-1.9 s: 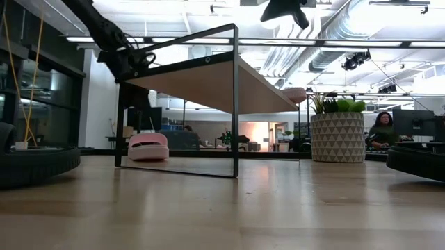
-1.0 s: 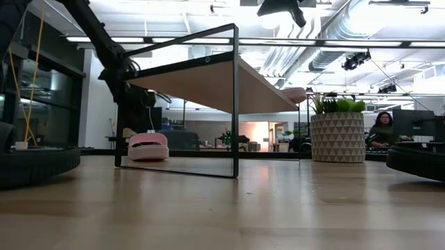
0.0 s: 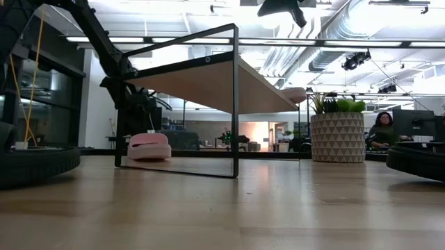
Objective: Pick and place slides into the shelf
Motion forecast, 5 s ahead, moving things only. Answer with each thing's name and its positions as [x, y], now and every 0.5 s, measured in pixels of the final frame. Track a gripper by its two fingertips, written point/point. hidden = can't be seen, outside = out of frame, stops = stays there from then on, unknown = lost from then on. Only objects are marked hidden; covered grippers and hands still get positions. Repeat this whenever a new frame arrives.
pink slide sandal: [149, 147] [151, 148] [152, 148] [153, 148] [154, 148] [155, 148] [155, 148] [156, 149] [157, 149] [159, 149] [167, 139]
black slide sandal: [24, 160] [24, 160] [24, 160] [26, 159] [26, 159] [26, 159] [26, 159] [27, 159] [28, 158] [34, 154] [40, 151]
robot's left gripper: [147, 137]/[149, 133] [148, 135]/[149, 130] [149, 137]/[149, 133] [153, 136]/[153, 130] [152, 132]/[151, 126] [146, 136]/[146, 130] [148, 137]/[148, 131] [153, 134]/[152, 128] [153, 136]/[153, 135] [156, 130]/[156, 130] [166, 112]/[166, 112]

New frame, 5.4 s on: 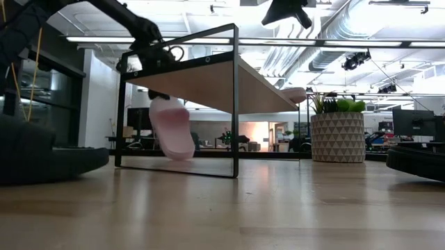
pink slide sandal: [172, 128] [176, 100] [185, 66] [199, 37] [225, 17] [244, 11] [257, 12] [270, 12] [274, 7] [277, 0] [272, 4]
robot's left gripper: [169, 94]/[169, 94] [172, 69]/[172, 69] [174, 38]/[174, 38] [187, 5]/[187, 5] outside outside outside outside outside outside outside
robot's right gripper: [263, 25]/[263, 25] [263, 24]/[263, 25] [263, 25]/[263, 25] [265, 27]/[265, 27] [270, 31]/[270, 31] [290, 27]/[290, 27] [296, 29]/[296, 29] [311, 12]/[311, 12] outside/[316, 1] outside/[307, 9] outside/[300, 11]

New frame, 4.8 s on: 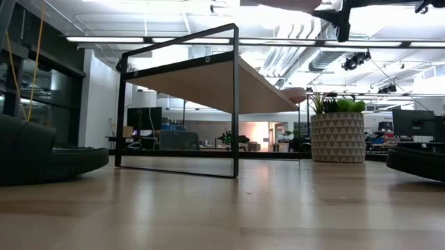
pink slide sandal: [275, 1] [269, 9] [263, 18] [259, 29] [263, 47] [263, 59] [259, 68] [256, 75] [258, 76] [260, 78] [261, 79]
wooden shelf with black metal frame: [207, 99] [207, 99] [207, 99] [207, 99] [207, 99] [207, 99] [209, 100] [210, 101] [213, 101] stops
robot's left gripper: outside outside outside [211, 17]/[211, 11] [199, 15]/[200, 8] stops
robot's right gripper: outside/[301, 11] outside/[301, 3] [293, 14]/[293, 20] [289, 26]/[290, 30] [294, 43]/[295, 47] [288, 54]/[290, 57] [278, 68]/[280, 72] [281, 73]/[283, 77] [282, 75]/[284, 78] [283, 76]/[286, 81] [284, 78]/[291, 87]

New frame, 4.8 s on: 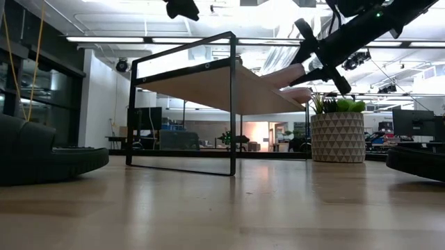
robot's right gripper: [284, 76]/[289, 85] [287, 81]/[296, 94] [289, 81]/[299, 94] [286, 75]/[294, 88] [292, 85]/[302, 97] [296, 81]/[306, 93] [300, 63]/[309, 76] [318, 77]/[320, 80] [309, 82]/[309, 82] [297, 81]/[297, 81] [295, 73]/[295, 73]

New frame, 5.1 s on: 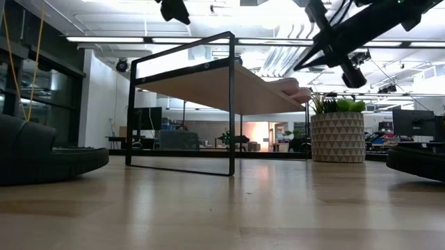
black slide sandal: [430, 161] [430, 161] [430, 161] [430, 161] [430, 161] [431, 161] [435, 159] [440, 157] [444, 154] hidden [412, 27]
robot's left gripper: [189, 18]/[188, 11] [166, 18]/[162, 10] outside outside outside outside outside outside stops
robot's right gripper: [293, 70]/[293, 70] [336, 30]/[336, 30] [416, 35]/[416, 35] outside outside outside outside outside outside outside outside

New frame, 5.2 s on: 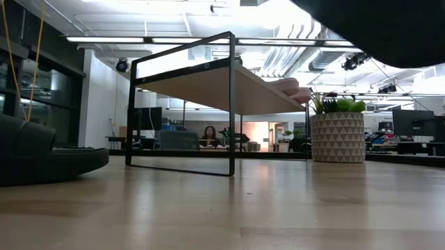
black slide sandal: [382, 17] [330, 12] [298, 8] [283, 5] [275, 5] [273, 8] [277, 10] [281, 9] [282, 7] [279, 5] [276, 2]

